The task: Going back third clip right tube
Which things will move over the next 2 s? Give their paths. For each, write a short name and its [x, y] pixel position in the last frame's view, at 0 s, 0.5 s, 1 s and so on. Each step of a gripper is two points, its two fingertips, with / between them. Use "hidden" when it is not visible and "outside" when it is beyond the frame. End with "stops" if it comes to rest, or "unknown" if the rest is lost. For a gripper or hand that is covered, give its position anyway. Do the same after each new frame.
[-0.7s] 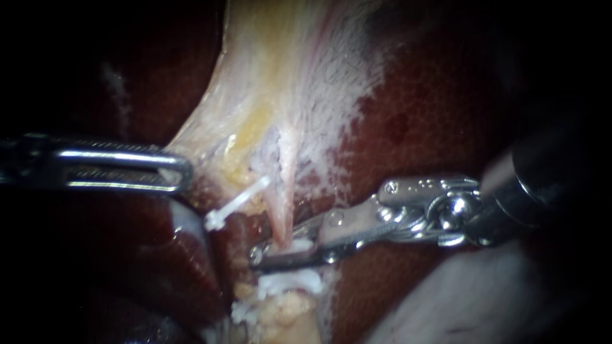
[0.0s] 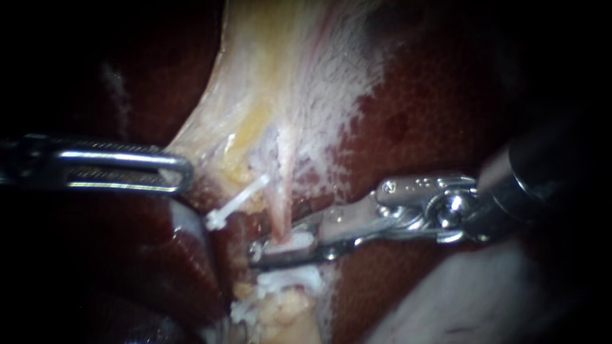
white surgical clip: [284, 246] [286, 240] [287, 234] [288, 232] [292, 227]
right gripper: [254, 247]/[252, 263] [284, 221]/[284, 261] [314, 195]/[315, 258] [349, 172]/[350, 240] [359, 172]/[360, 241]

